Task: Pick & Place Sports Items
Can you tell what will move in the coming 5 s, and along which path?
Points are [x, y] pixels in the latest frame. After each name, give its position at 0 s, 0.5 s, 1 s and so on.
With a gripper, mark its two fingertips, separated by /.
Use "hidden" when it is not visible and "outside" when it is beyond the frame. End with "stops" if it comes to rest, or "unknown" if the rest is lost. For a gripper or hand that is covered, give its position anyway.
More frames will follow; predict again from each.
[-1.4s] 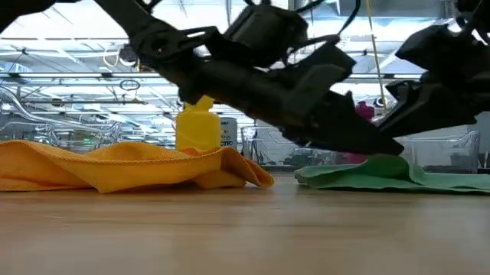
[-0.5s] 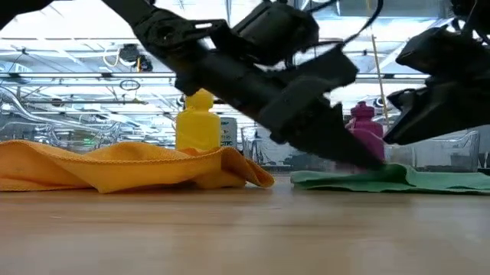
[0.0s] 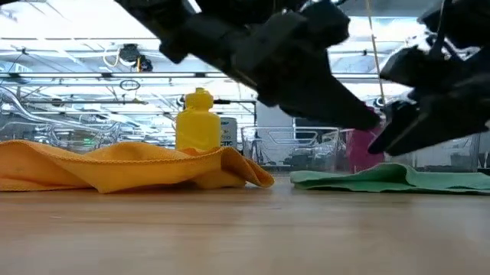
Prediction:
green cloth: [396, 180] [394, 179] [393, 178] [382, 173] [339, 115] [310, 79] [298, 102] [288, 131] [284, 140] [281, 151] [284, 166]
left gripper: [377, 125]/[379, 118] [363, 122]/[365, 116] [348, 119]/[351, 113] [306, 102]/[310, 97] [230, 79]/[234, 73] [201, 72]/[205, 63] [203, 67]/[206, 57] stops
right gripper: [389, 154]/[369, 150] [393, 165]/[375, 157] [397, 175]/[381, 164] [379, 170]/[369, 162] [331, 107]/[327, 104] [305, 71]/[303, 69] [292, 96]/[289, 94] [279, 126]/[277, 124] [275, 134]/[273, 131] [276, 137]/[269, 132] [273, 109]/[266, 106]

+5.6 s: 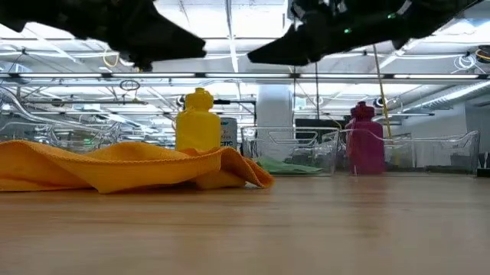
left gripper: [204, 54]/[205, 43] [206, 36]/[201, 22] [201, 35]/[194, 23] [186, 45]/[182, 38] [169, 52]/[166, 48] [152, 59]/[149, 56] [141, 92]/[134, 91] [134, 134]/[122, 134] [129, 154]/[113, 152] [124, 165]/[105, 163] [123, 167]/[104, 165]
right gripper: [252, 61]/[247, 55] [291, 31]/[285, 26] [293, 36]/[288, 30] [292, 38]/[288, 33] [289, 42]/[285, 37] [286, 46]/[282, 42] [284, 50]/[280, 46] stops

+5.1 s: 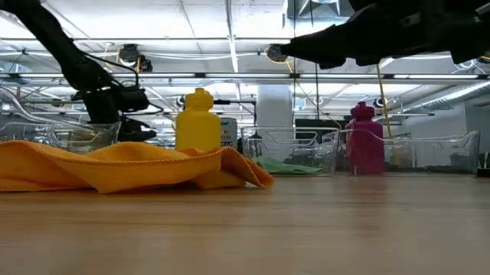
left gripper: [122, 167]/[104, 165] [122, 165]/[106, 163] [122, 162]/[108, 161] [122, 160]/[109, 158] [122, 160]/[109, 158] [120, 165]/[107, 164] [123, 166]/[109, 164] [130, 167]/[117, 166] [135, 169]/[123, 168] [145, 168]/[134, 167] [150, 166]/[139, 164]

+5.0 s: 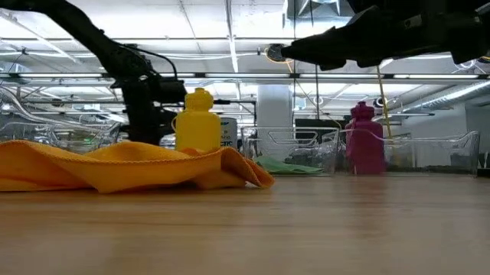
left gripper: [150, 166]/[139, 164] [150, 166]/[139, 164] [149, 166]/[137, 164] [144, 167]/[132, 165] [144, 167]/[133, 165] [144, 167]/[133, 165] [145, 167]/[133, 165] [145, 167]/[133, 165] [144, 167]/[133, 165] [144, 167]/[133, 165] [155, 156]/[145, 155]

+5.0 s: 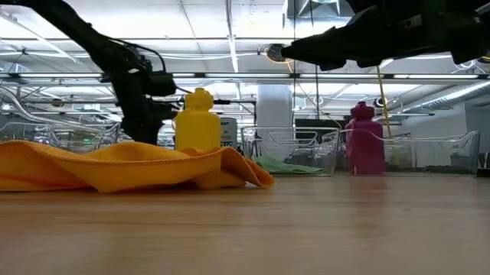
left gripper: [155, 156]/[145, 155] [146, 157]/[133, 156] [137, 158]/[121, 157] [127, 159]/[109, 157] [125, 159]/[105, 157] [119, 159]/[96, 157] [116, 162]/[91, 159] [115, 167]/[91, 164] [115, 170]/[94, 168] [115, 170]/[100, 169] [112, 170]/[102, 169]

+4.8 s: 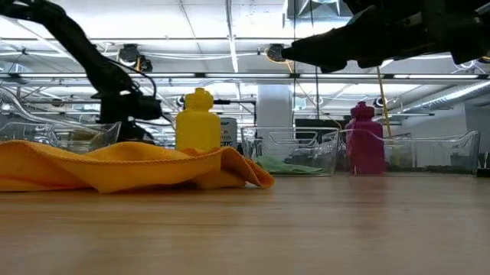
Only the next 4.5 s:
small orange object: hidden hidden hidden hidden [122, 98] [75, 114] [28, 130] hidden hidden hidden
left gripper: [114, 170]/[103, 169] [109, 170]/[100, 169] [106, 170]/[98, 168] [109, 148]/[100, 147] [119, 96]/[112, 97] [75, 113]/[66, 113] [31, 129]/[21, 129] [20, 135]/[9, 135] [31, 122]/[20, 121] [92, 86]/[85, 86]

